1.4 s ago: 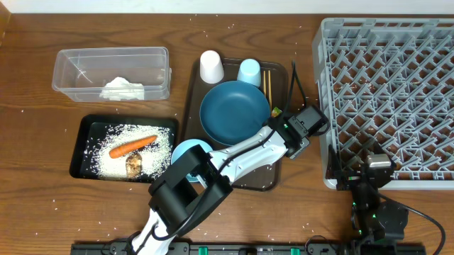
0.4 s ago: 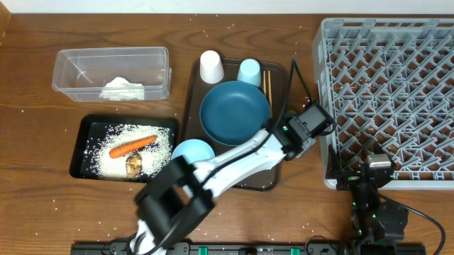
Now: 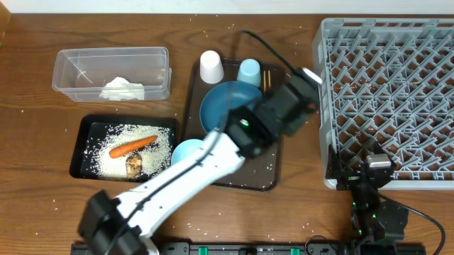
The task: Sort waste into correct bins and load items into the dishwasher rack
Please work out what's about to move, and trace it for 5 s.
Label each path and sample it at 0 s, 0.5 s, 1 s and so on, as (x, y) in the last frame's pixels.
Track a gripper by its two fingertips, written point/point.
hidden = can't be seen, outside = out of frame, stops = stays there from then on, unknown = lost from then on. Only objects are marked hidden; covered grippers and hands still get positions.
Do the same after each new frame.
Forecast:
robot's left gripper: (288, 94)/(289, 94) (157, 34)/(158, 33) (103, 59)/(106, 54) (103, 76)/(122, 48) (64, 115)/(89, 80) (62, 120)/(87, 85) stops
robot's right gripper: (332, 145)/(371, 142) (332, 145)/(371, 142) (332, 145)/(371, 142) (332, 145)/(371, 142) (332, 145)/(371, 142) (332, 144)/(371, 141) (305, 163)/(318, 151) (312, 158)/(319, 145) (287, 110)/(312, 109) (244, 123)/(277, 121) (245, 123)/(273, 129)

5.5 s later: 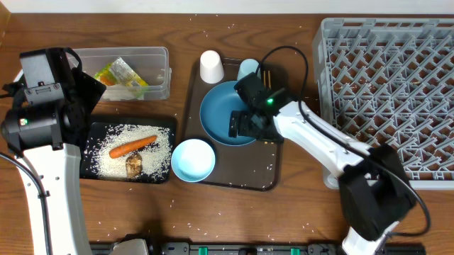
small light blue bowl: (193, 160) (193, 160) (193, 160) (193, 160) (218, 139) (245, 116) (272, 93) (343, 104) (366, 116) (366, 130) (366, 130)
robot's right gripper: (234, 130)/(267, 135) (181, 167)/(206, 144) (183, 185)/(196, 166) (185, 187)/(191, 177) (188, 179)/(188, 179) (187, 160)/(187, 160) (271, 94)/(271, 94) (372, 56)/(372, 56) (375, 49)/(375, 49) (362, 66)/(376, 73) (334, 114)/(357, 122)

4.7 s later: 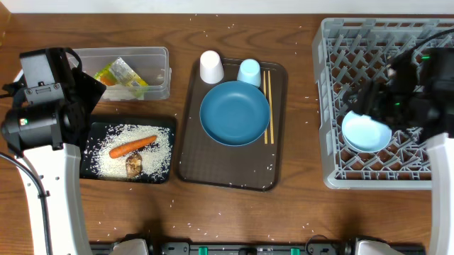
small light blue bowl: (366, 130) (366, 130) (366, 130) (364, 132) (370, 128) (371, 95) (372, 61) (376, 52) (384, 56) (387, 65) (389, 73)
robot's right gripper: (344, 101)/(366, 110) (334, 121)/(357, 130) (340, 123)/(356, 129) (339, 127)/(348, 130) (348, 121)/(348, 121) (372, 61)/(372, 61) (365, 37)/(365, 37) (369, 45)/(369, 45) (379, 52)/(379, 52) (395, 56)/(396, 69) (409, 54)/(422, 74)

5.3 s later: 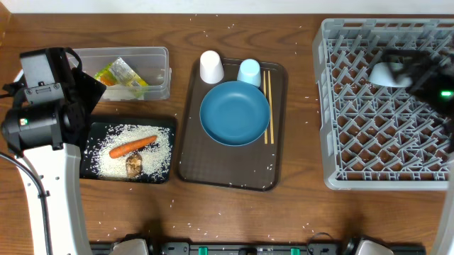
dark blue plate: (235, 113) (235, 113) (235, 113) (238, 114) (265, 107) (322, 88) (374, 81) (386, 86) (400, 96) (407, 100) (408, 101)
robot's right gripper: (377, 54)/(399, 67) (231, 115)/(261, 101) (205, 152)/(228, 132) (216, 146)/(223, 140) (216, 140)/(216, 140) (260, 94)/(260, 94) (384, 73)/(384, 73) (395, 74)/(395, 74) (413, 85)/(413, 85) (421, 91)/(428, 116) (443, 92)/outside

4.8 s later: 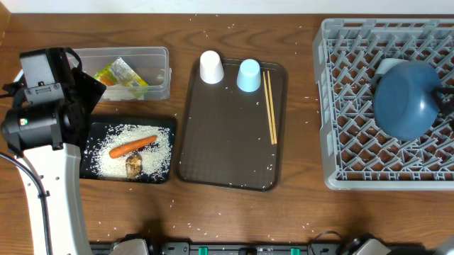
dark blue plate: (407, 101) (408, 101) (415, 106) (421, 112) (416, 114) stops
light blue cup: (249, 75) (249, 75) (249, 75) (249, 75) (249, 75) (249, 75) (249, 75) (249, 75) (250, 75) (261, 56) hidden
robot's right gripper: (437, 91)/outside (425, 95)/(427, 97) (414, 95)/(414, 95) (428, 97)/(432, 101) (389, 78)/(409, 91) (260, 64)/(294, 60) (238, 74)/(269, 66) (236, 77)/(265, 69) (240, 75)/(259, 70) (249, 61)/(266, 57) (379, 25)/(402, 31)

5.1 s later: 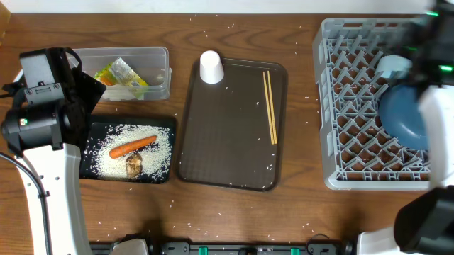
white cup: (211, 67) (211, 67) (211, 67) (211, 67) (211, 67) (211, 67) (211, 67) (214, 65) (226, 52) (239, 39) (335, 10)
robot's right gripper: (414, 31)/(437, 40) outside outside (363, 13)/(400, 17) (209, 55)/(239, 41) (197, 60)/(225, 47) (193, 72)/(220, 60) (199, 66)/(222, 57) (204, 62)/(219, 57) (222, 43)/(238, 39) outside/(409, 5)

